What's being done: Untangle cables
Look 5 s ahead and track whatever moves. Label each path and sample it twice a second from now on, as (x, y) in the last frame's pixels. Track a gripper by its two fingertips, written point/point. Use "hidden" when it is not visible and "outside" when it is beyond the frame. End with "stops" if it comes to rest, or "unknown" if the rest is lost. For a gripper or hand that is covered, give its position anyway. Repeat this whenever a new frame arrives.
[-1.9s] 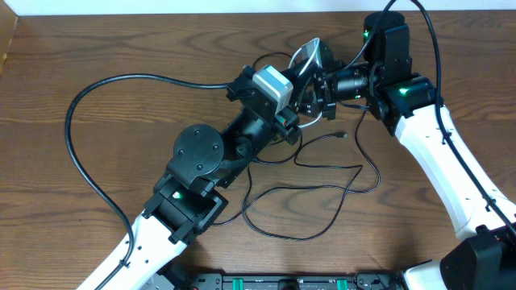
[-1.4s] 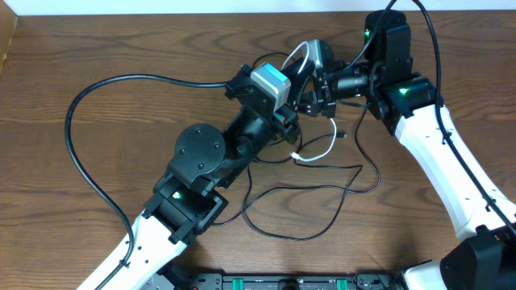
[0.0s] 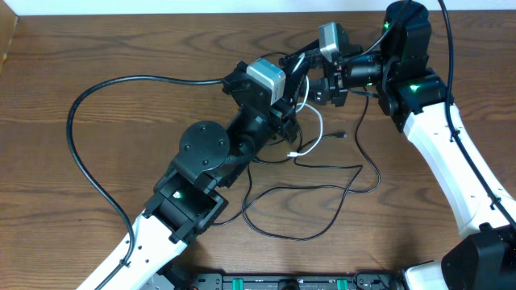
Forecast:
white cable: (305, 111) (299, 114) (298, 115) (298, 115) (323, 97) (386, 81) (465, 95) (502, 143) (513, 189) (512, 168) (510, 168)
robot's left gripper: (304, 62)/(306, 63) (302, 66)/(304, 67) (300, 66)/(304, 68) (268, 58)/(314, 79) (266, 67)/(312, 87) (260, 92)/(302, 112) (249, 120)/(287, 140) (249, 120)/(287, 140) (259, 115)/(296, 134) stops
robot's right gripper: (284, 89)/(282, 66) (283, 77)/(283, 77) (283, 78)/(283, 78) (289, 75)/(289, 75) (317, 54)/(317, 54) (412, 7)/(412, 7) outside outside outside outside outside

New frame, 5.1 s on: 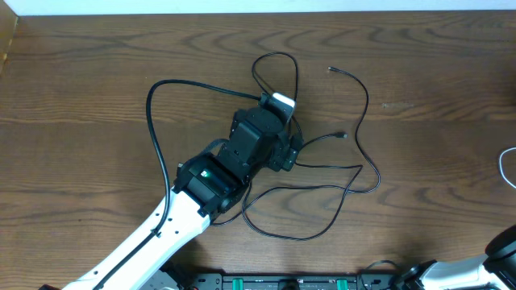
black cable with large plugs: (293, 153) (293, 153) (293, 153) (293, 153) (293, 153) (293, 153) (293, 154) (297, 138) (307, 125) (311, 128) (301, 127)
robot's left gripper: (261, 116)/(297, 135) (239, 117)/(277, 131) (191, 119)/(230, 123) (186, 121)/(225, 125) stops
robot's right gripper: outside (430, 91)/(462, 100) (348, 121)/(379, 116) (307, 143)/(334, 128) (307, 165)/(335, 146) (318, 186)/(343, 166) (325, 179)/(325, 179) (314, 94)/(314, 94) (404, 32)/(404, 32) (389, 39)/(389, 39) (318, 64)/(319, 64)

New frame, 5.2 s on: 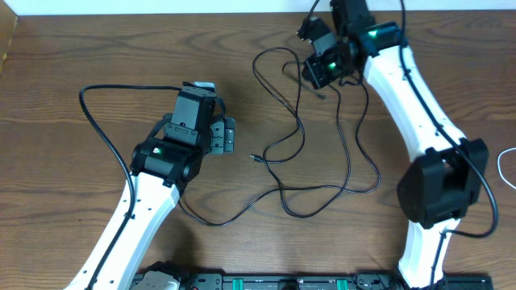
black cable with large plugs: (297, 126) (294, 126) (289, 114) (284, 116) (283, 124) (284, 129) (284, 129) (283, 127) (277, 131) (288, 113) (355, 102)
robot's right gripper: (303, 75)/(304, 74) (284, 72)/(284, 72) (275, 38)/(275, 38) (261, 50)/(261, 50) (257, 82)/(257, 82) (263, 98)/(264, 97) (267, 112)/(279, 100) (272, 107)/(284, 96) (280, 111)/(280, 111) (300, 57)/(300, 57) outside

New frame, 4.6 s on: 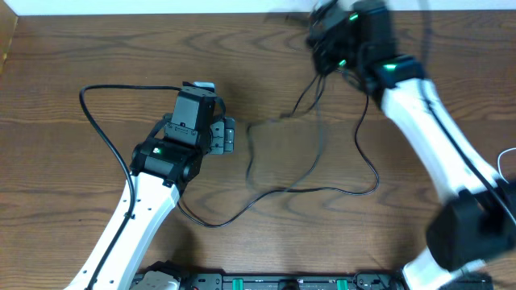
black cable with large plugs: (290, 109) (371, 101) (451, 93) (467, 101) (459, 107) stops
robot's right gripper: (313, 33)/(313, 33) outside outside outside outside outside (452, 67)/(491, 72) (396, 87)/(432, 85) (388, 118)/(418, 116) (401, 125)/(423, 124) (403, 129)/(416, 128)

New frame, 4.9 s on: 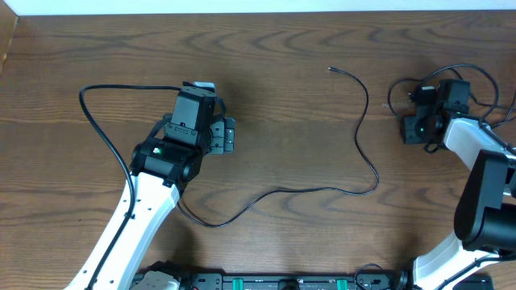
black cable with large plugs: (457, 108) (462, 103) (479, 104) (487, 110) (481, 112) stops
black cable with small plug: (292, 172) (292, 172) (292, 172) (292, 172) (292, 172) (292, 172) (292, 172) (286, 173) (271, 176) (256, 179) (251, 188)
robot's right gripper: (402, 129)/(419, 128) (407, 119)/(408, 119) (454, 127)/(454, 127) (471, 134)/(474, 134) (456, 124)/(491, 134) (423, 105)/(458, 107) (359, 128)/(387, 125) (333, 151)/(360, 146) (324, 156)/(344, 143) (302, 169)/(301, 165) (308, 172)/(301, 149)

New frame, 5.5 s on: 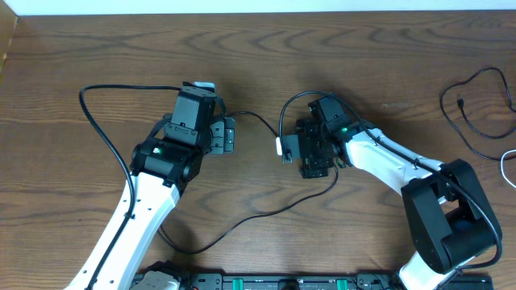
black cable with small plug: (251, 187) (251, 187) (251, 187) (251, 187) (251, 187) (251, 187) (251, 187) (251, 186) (255, 180) (264, 167) (268, 162)
robot's right gripper: (299, 169)/(296, 134) (295, 167)/(294, 129) (287, 195)/(282, 157) (279, 216)/(269, 179) (265, 234)/(250, 198) (253, 238)/(238, 202) (254, 240)/(240, 204) (244, 240)/(240, 232) (241, 212)/(241, 212) (246, 198)/(246, 198) (249, 194)/(249, 194)

